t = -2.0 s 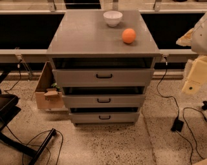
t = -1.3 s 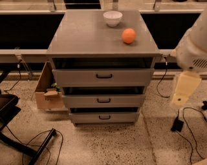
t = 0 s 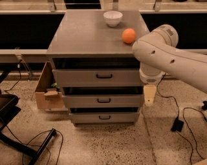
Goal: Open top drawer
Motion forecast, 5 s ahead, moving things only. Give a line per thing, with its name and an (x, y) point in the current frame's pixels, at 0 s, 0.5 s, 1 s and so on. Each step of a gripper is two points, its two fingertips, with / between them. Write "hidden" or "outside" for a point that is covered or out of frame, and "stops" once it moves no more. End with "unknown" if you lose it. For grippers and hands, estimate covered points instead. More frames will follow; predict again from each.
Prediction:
gray drawer with black handle: (103, 75) (103, 75) (103, 75) (103, 75) (103, 75) (103, 75) (103, 76) (104, 79) stops
robot gripper: (148, 105)/(147, 93) (147, 103)/(145, 92) (142, 100)/(140, 89) (137, 97)/(136, 86) (131, 94)/(130, 83) (130, 91)/(129, 81) (129, 85)/(129, 82) (130, 85)/(130, 82) (130, 84)/(130, 82) (131, 91)/(130, 80) (131, 93)/(129, 80)

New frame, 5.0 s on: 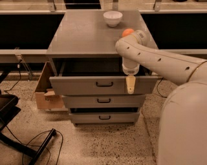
robot gripper: (131, 93)/(129, 80) (131, 94)/(131, 82) (134, 102)/(133, 96) (137, 111)/(137, 107) (132, 108)/(132, 100) (127, 101)/(127, 90) (123, 93)/(122, 81) (126, 95)/(125, 82) (130, 100)/(129, 86) (134, 101)/(133, 91) (136, 99)/(136, 94)

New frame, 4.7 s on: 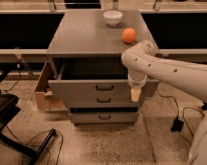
gray drawer with black handle: (104, 81) (104, 83) stops
robot gripper: (135, 101)/(134, 93) (137, 98)/(136, 94) (137, 100)/(136, 94) (136, 104)/(136, 94) (135, 109)/(135, 94) (136, 119)/(137, 106) (137, 130)/(137, 123) (136, 133)/(136, 127) (135, 124)/(135, 113) (132, 115)/(133, 100) (131, 111)/(132, 96)

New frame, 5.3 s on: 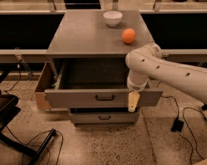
gray drawer with black handle: (104, 85) (104, 85) (104, 87) (104, 90) (104, 92) (104, 93) (104, 94) (104, 96) (104, 97) (104, 99) (105, 101)
robot gripper: (131, 111)/(132, 95) (132, 111)/(133, 98) (136, 111)/(136, 103) (139, 108)/(138, 106) (139, 111)/(139, 107) (140, 113)/(140, 110) (141, 115)/(141, 112) (140, 118)/(140, 116) (141, 121)/(141, 118) (142, 124)/(141, 121) (144, 130)/(144, 127)

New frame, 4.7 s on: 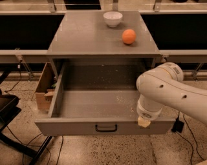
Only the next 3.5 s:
gray drawer with black handle: (105, 100) (105, 102) (106, 104) stops
robot gripper: (143, 126)/(142, 124) (145, 131)/(145, 129) (147, 135)/(147, 132) (147, 136)/(147, 134) (147, 137)/(147, 134) (145, 145)/(145, 132) (149, 147)/(149, 130) (165, 142)/(164, 125)

